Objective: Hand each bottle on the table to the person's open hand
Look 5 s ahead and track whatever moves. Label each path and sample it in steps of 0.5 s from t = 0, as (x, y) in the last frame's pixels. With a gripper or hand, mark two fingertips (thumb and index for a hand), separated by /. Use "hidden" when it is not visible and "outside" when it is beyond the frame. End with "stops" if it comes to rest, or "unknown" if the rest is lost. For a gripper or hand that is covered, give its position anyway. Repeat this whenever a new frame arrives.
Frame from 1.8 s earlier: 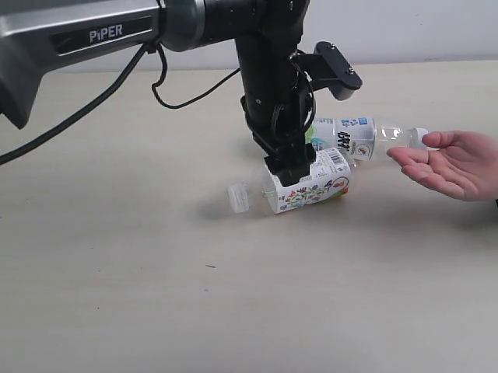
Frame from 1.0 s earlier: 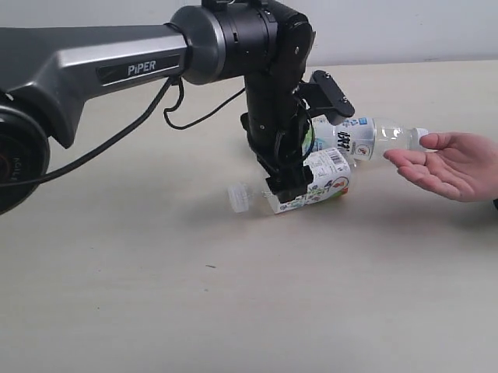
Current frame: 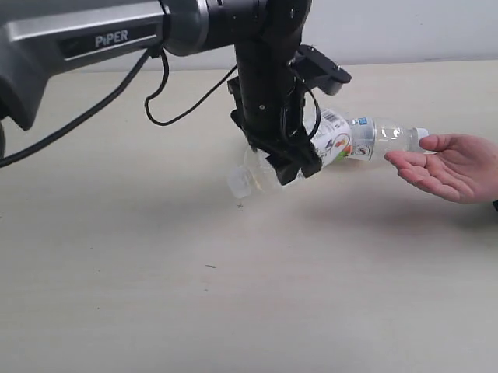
clear bottle with colourful fruit label: (294, 152) (360, 144) (465, 105) (465, 128) (465, 152) (465, 164) (468, 171) (483, 159) hidden hidden hidden
person's hand: (421, 143)/(386, 156) (421, 143)/(388, 155) (423, 145)/(389, 159) (428, 149)/(395, 164) (434, 154)/(401, 170) (437, 156)/(405, 174) (443, 151)/(415, 167) (471, 143)/(440, 161) outside outside outside
robot's left gripper: (273, 151)/(298, 186) (328, 153)/(380, 176) (449, 140)/outside (451, 196)/outside (462, 205)/outside (459, 208)/outside (454, 203)/outside (391, 159)/(471, 163) (315, 151)/(315, 151) (216, 113)/(216, 114) (77, 140)/(78, 140)

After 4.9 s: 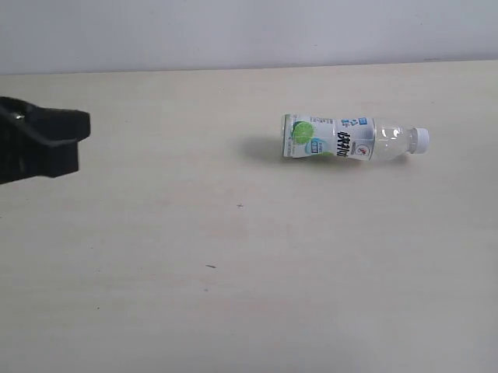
person's hand: outside outside (484, 128)/(477, 160) (434, 162)/(403, 181) (433, 168)/(400, 190) (433, 173)/(401, 196) (431, 175)/(399, 198) (430, 175)/(399, 196) (430, 174)/(400, 195) (427, 178)/(399, 198) (424, 176)/(395, 195)
robot's left gripper: (98, 124)/(99, 125) (70, 149)/(70, 149) stops
robot's right gripper: outside outside outside outside outside outside (359, 75)/(367, 70) (360, 73)/(363, 63) (357, 99)/(361, 61) (324, 153)/(330, 114) (318, 164)/(324, 125)

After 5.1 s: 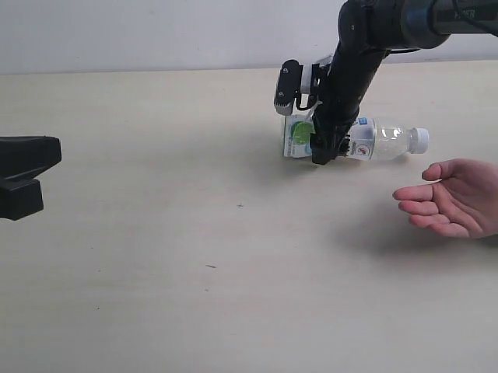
clear bottle with green lime label: (352, 138) (352, 134) (352, 117) (353, 78) (368, 74) (393, 83) (427, 54) (462, 76) (467, 132) (465, 161) (466, 173)
person's hand: (423, 175)/(394, 194) (423, 171)/(392, 190) (423, 170)/(390, 188) (423, 171)/(388, 188) (419, 167)/(385, 184) (418, 158)/(383, 172) (418, 153)/(385, 167) (423, 159)/(393, 175) (430, 164)/(405, 184) (433, 166)/(411, 184) (436, 164)/(412, 180)
robot's right gripper: (318, 164)/(324, 126) (317, 156)/(322, 128) (317, 137)/(322, 107) (313, 93)/(331, 64) (322, 76)/(353, 56) (342, 99)/(376, 81) (365, 46)/(407, 28) (408, 57)/(461, 39) (425, 134)/(479, 120) (421, 157)/(472, 142) (422, 169)/(473, 155)

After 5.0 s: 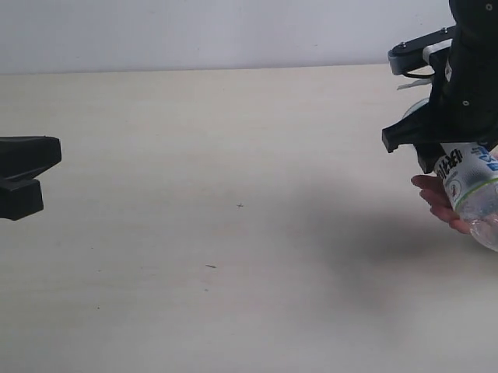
person's hand: (436, 164)/(412, 180) (430, 166)/(411, 183) (427, 166)/(413, 182) (427, 166)/(416, 181) (426, 166)/(419, 179) outside outside outside outside outside outside
robot's right gripper: (422, 169)/(473, 155) (419, 173)/(469, 159) (413, 174)/(476, 156) (417, 160)/(478, 139) (430, 106)/outside (445, 47)/(454, 46) outside outside outside outside outside

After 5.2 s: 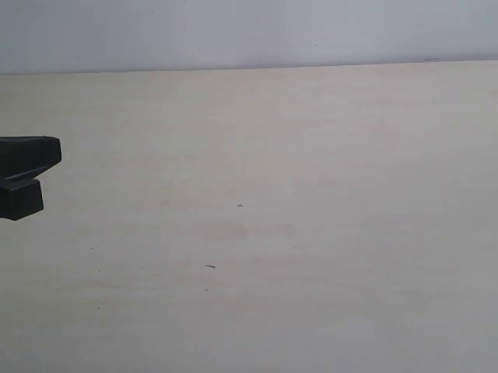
robot's left gripper: (70, 149)/(70, 149) (70, 149)/(70, 149) (70, 149)/(70, 149) (70, 149)/(70, 149) (70, 149)/(70, 149) (69, 148)/(70, 149) outside outside outside outside outside

